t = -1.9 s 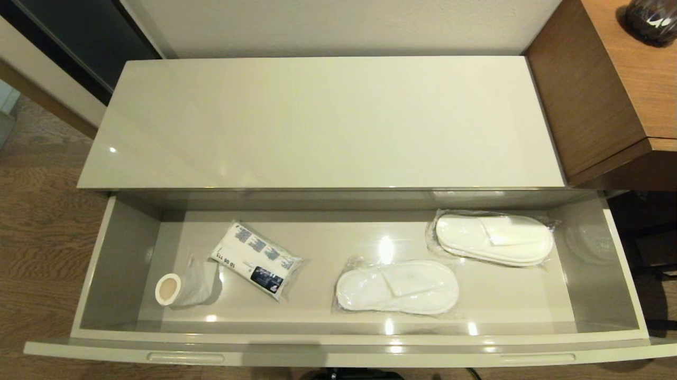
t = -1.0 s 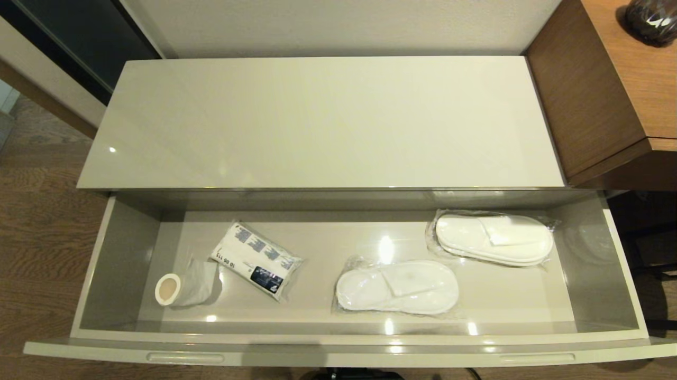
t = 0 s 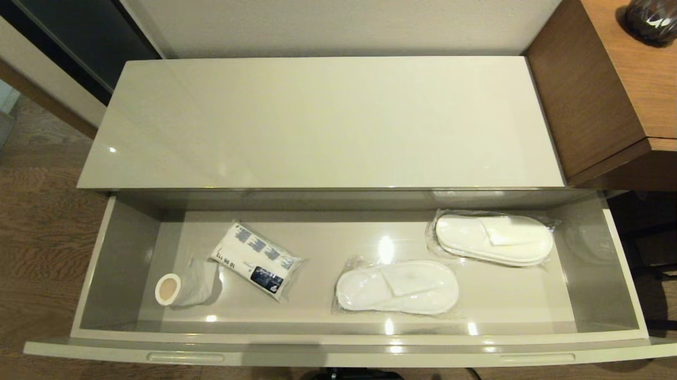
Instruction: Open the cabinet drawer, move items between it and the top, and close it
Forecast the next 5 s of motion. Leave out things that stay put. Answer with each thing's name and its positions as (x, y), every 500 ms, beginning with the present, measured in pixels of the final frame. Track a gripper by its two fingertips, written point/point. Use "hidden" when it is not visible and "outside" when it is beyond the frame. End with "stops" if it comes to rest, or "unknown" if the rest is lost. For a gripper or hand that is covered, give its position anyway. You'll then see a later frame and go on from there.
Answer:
robot's right gripper: outside outside outside outside outside outside outside (594, 322)/(594, 320) (520, 319)/(520, 318) (495, 342)/(495, 340) (504, 339)/(504, 338)

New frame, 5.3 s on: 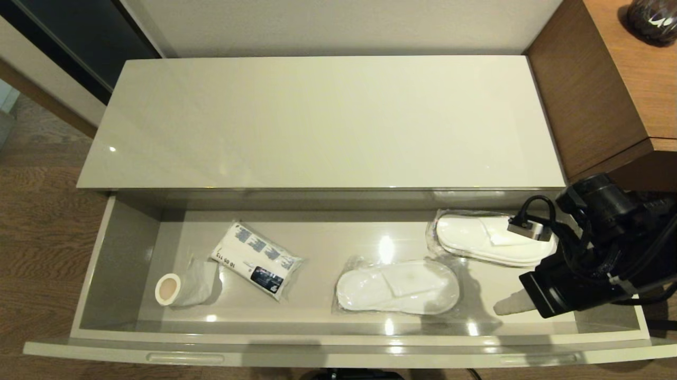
robot's right gripper: (494, 315)/(495, 315) (483, 297)/(485, 297) (465, 298)/(466, 298) (446, 292)/(472, 287) (437, 296)/(473, 289) (433, 295)/(474, 288) (432, 297)/(474, 290) (435, 294)/(479, 287) (428, 302)/(471, 293) (425, 305)/(468, 295) (421, 305)/(464, 293)

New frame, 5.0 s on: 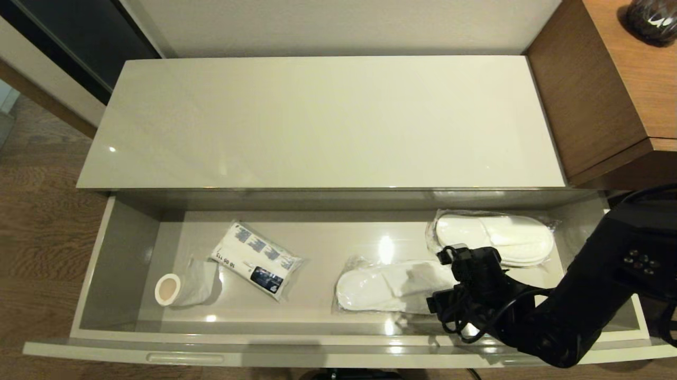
robot's right gripper: (421, 305)/(464, 293) (414, 296)/(458, 283) (410, 292)/(454, 279) (405, 290)/(448, 276) (399, 287)/(441, 274) (394, 296)/(435, 282) (393, 300)/(434, 285) (392, 299)/(433, 285) (388, 296)/(428, 283) (387, 296)/(427, 283) (393, 295)/(421, 286)

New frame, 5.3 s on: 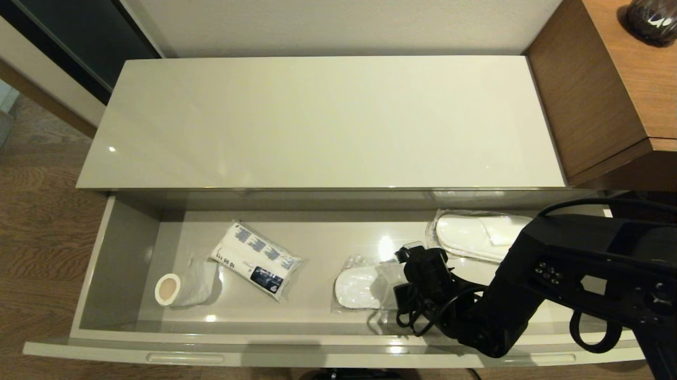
robot's right gripper: (398, 293)/(416, 287) (407, 290)/(408, 289) (409, 290)/(410, 289) (411, 287)/(412, 287) (418, 282)/(419, 282) (422, 275)/(424, 274) (426, 271)/(427, 270) (409, 277)/(427, 272) (395, 285)/(427, 275) (392, 287)/(430, 275) (389, 293)/(428, 280)

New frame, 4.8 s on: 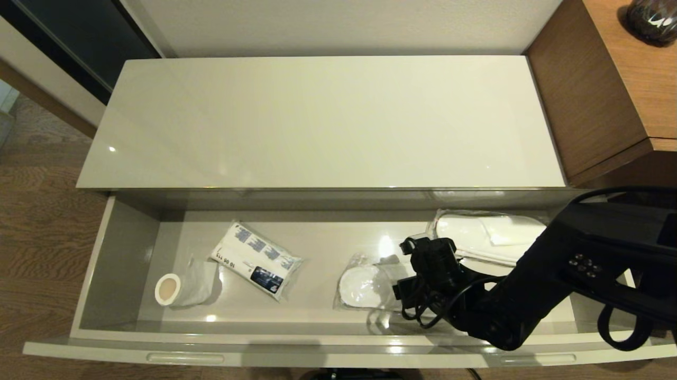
robot's right gripper: (390, 290)/(429, 277) (389, 296)/(428, 283) (388, 298)/(426, 285) (390, 297)/(428, 284) (393, 300)/(430, 284) (396, 300)/(428, 286) (403, 296)/(422, 288) (404, 296)/(422, 288) (405, 296)/(423, 288) (406, 295)/(424, 288) (420, 282)/(421, 282)

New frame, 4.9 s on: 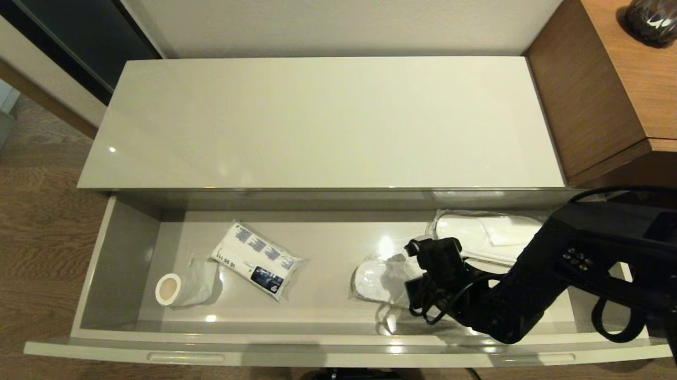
robot's right gripper: (418, 285)/(419, 285) (429, 275)/(430, 275) (441, 265)/(443, 265) (447, 265)/(448, 264) (452, 284)/(453, 283) (427, 298)/(428, 296) (418, 306)/(419, 305) (407, 312)/(416, 288) (403, 321)/(418, 284) (405, 324)/(423, 282) (403, 321)/(423, 281)

